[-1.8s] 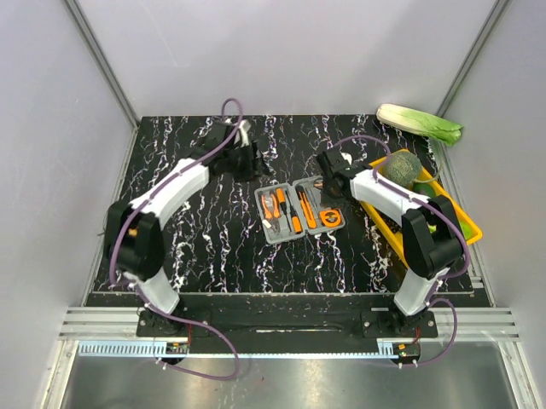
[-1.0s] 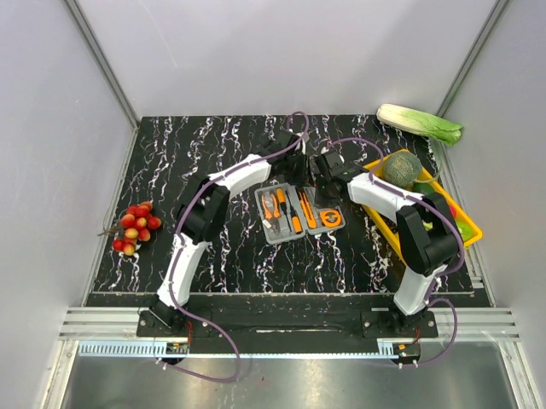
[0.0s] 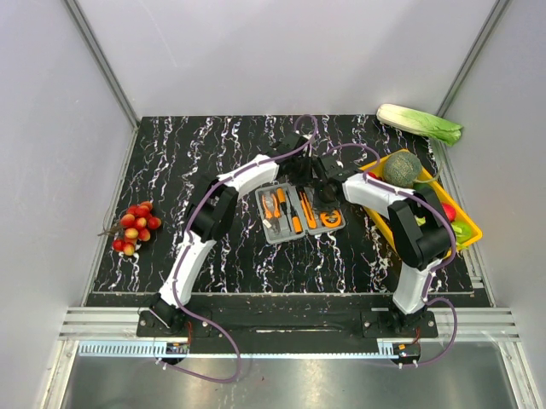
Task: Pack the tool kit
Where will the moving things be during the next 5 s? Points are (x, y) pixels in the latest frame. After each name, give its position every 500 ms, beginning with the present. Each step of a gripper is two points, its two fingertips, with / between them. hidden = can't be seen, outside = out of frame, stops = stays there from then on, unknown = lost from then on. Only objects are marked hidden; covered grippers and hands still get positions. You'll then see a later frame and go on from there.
robot's left gripper: (313, 186)/(313, 186) (310, 186)/(314, 186) (308, 186)/(310, 186) (305, 191)/(306, 191) (306, 191)/(307, 191) (307, 191)/(307, 191) (307, 191)/(309, 191) (284, 153)/(293, 150) (194, 160)/(218, 148) (196, 178)/(218, 166) (200, 181)/(221, 168)
robot's right gripper: (317, 212)/(317, 212) (316, 212)/(316, 212) (316, 212)/(316, 212) (315, 212)/(315, 212) (315, 212)/(315, 212) (315, 213)/(315, 213) (315, 207)/(315, 207) (311, 184)/(311, 184) (259, 222)/(266, 217) (259, 235)/(268, 230) (263, 238)/(267, 236)

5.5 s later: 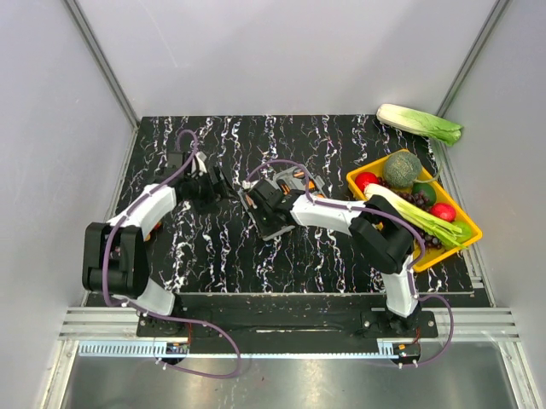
grey tool kit case: (284, 203) (272, 200) (269, 199) (272, 199) (271, 200) (263, 204) (260, 204) (260, 205) stops
robot's left gripper: (220, 208)/(239, 197) (233, 214)/(253, 204) (241, 204)/(249, 199) (244, 196)/(250, 192) (244, 193)/(250, 190) (238, 193)/(245, 192) (233, 191)/(244, 189) (237, 190)/(249, 187) (250, 192)/(266, 187) (243, 200)/(262, 195) (239, 215)/(259, 210)
robot's right gripper: (262, 234)/(262, 234) (249, 226)/(249, 226) (243, 221)/(243, 221) (242, 214)/(256, 212) (280, 190)/(295, 192) (307, 203)/(319, 205) (298, 207)/(309, 210) (294, 207)/(304, 209) (287, 207)/(298, 210) (297, 211)/(311, 213) (283, 201)/(304, 206)

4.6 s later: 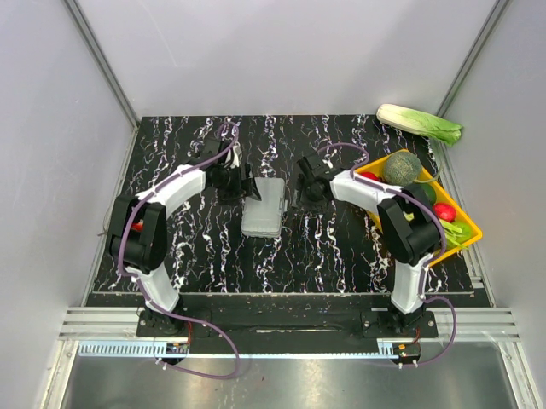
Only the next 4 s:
robot's left gripper: (240, 203)/(260, 198) (242, 215)/(261, 210) (244, 214)/(260, 211) (246, 214)/(259, 211) (247, 215)/(259, 212) (247, 215)/(259, 212) (247, 213)/(260, 209) (212, 187)/(240, 180) (156, 196)/(189, 191)
robot's right gripper: (296, 209)/(313, 213) (279, 199)/(300, 205) (276, 206)/(290, 209) (276, 206)/(283, 207) (276, 207)/(282, 208) (276, 208)/(281, 209) (280, 204)/(285, 204) (316, 186)/(341, 190) (403, 182)/(432, 195)

